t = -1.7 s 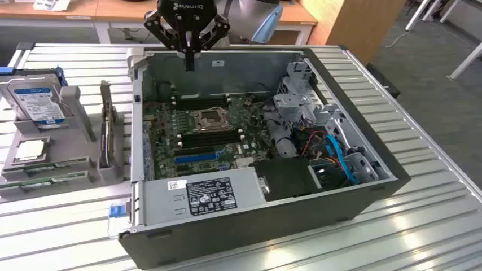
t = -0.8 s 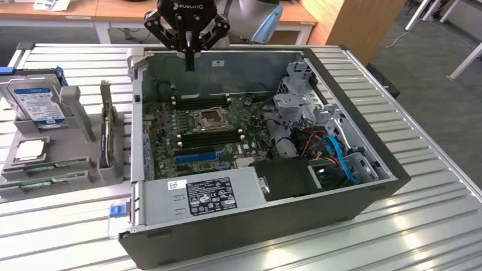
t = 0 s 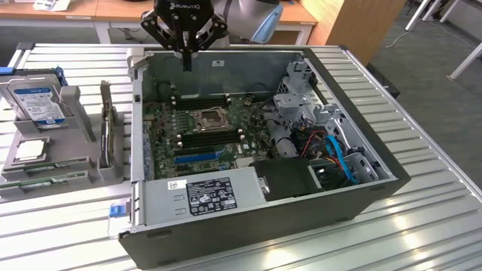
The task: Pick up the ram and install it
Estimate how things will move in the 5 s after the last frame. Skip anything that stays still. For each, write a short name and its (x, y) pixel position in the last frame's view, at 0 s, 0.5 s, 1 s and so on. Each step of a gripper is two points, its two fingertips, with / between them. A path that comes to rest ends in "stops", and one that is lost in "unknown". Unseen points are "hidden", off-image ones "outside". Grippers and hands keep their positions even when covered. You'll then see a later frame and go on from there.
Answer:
black Robotiq gripper: (185, 70)/(190, 70) (178, 70)/(182, 70) (170, 71)/(174, 71) (162, 71)/(167, 71) (154, 71)/(159, 71) (145, 72)/(150, 72) (136, 72)/(141, 72) (128, 72)/(133, 72) (120, 73)/(125, 73) (110, 73)/(116, 73) (101, 74)/(106, 74)

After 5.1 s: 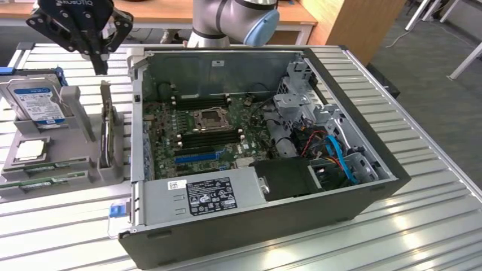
black Robotiq gripper: (99, 74)/(104, 74) (90, 75)/(95, 75) (80, 75)/(85, 75) (71, 75)/(76, 75) (62, 76)/(67, 76) (52, 76)/(58, 76) (43, 77)/(48, 77) (33, 77)/(39, 77) (23, 78)/(29, 78) (14, 79)/(19, 78) (10, 79)/(15, 78)

